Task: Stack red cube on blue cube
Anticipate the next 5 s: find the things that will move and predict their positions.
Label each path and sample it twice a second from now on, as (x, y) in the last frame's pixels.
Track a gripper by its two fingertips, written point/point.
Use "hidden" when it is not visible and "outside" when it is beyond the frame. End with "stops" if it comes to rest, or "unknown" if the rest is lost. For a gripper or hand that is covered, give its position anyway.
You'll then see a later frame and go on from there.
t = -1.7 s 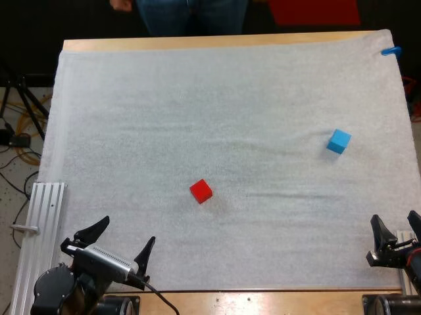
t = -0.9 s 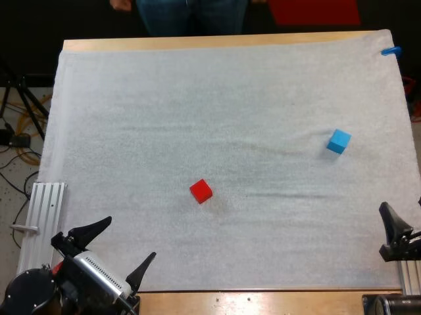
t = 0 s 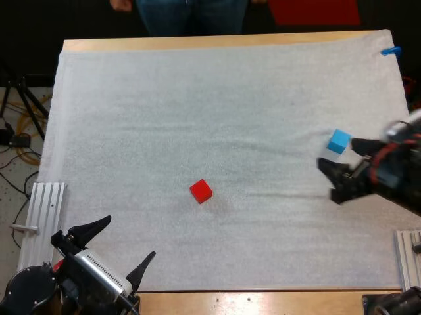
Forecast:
red cube: (201, 191) hidden hidden hidden hidden (199, 188) (212, 169) (254, 138) (307, 119) (340, 114) (344, 122)
robot's right gripper: (343, 165)/(333, 138) (264, 174)/(238, 155) (232, 172)/(204, 150) (218, 195)/(189, 178) (215, 199)/(187, 183) (208, 198)/(194, 189) (214, 176)/(200, 165) (264, 147)/(252, 133) (319, 129)/(310, 111) (355, 125)/(350, 107) (349, 140)/(345, 122)

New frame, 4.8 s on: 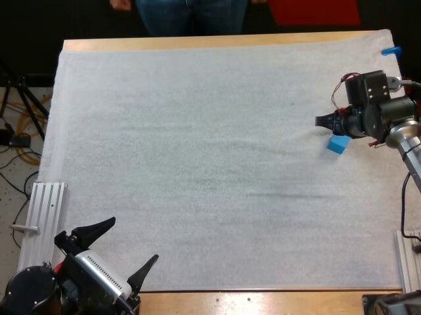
red cube: (343, 120) (344, 125) (345, 130) (343, 136) stops
robot's left gripper: (131, 255)/(130, 225) (131, 255)/(130, 225) (131, 255)/(130, 225) (133, 250)/(133, 219) (135, 247)/(135, 215) (135, 246)/(135, 213) (142, 209)/(141, 173) (114, 177)/(102, 138) (111, 188)/(97, 152) (107, 236)/(92, 209) (116, 269)/(103, 244)
robot's right gripper: (351, 132)/(347, 114) (347, 142)/(343, 125) (349, 143)/(347, 126) (346, 146)/(344, 129) (346, 149)/(343, 125) (359, 139)/(357, 113) (376, 132)/(372, 105) (420, 136)/outside outside outside (418, 241)/(418, 222)

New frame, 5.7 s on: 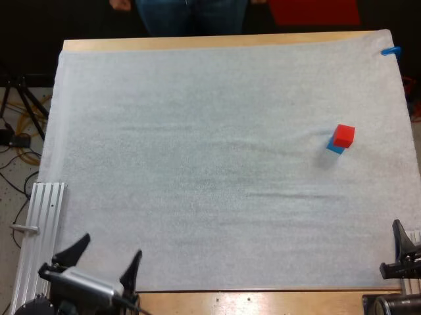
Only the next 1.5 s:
robot's left gripper: (118, 261)/(104, 232) (109, 245)/(89, 217) (112, 238)/(92, 210) (112, 238)/(92, 210)
robot's right gripper: (418, 231)/(417, 214) (405, 227)/(401, 210) stops

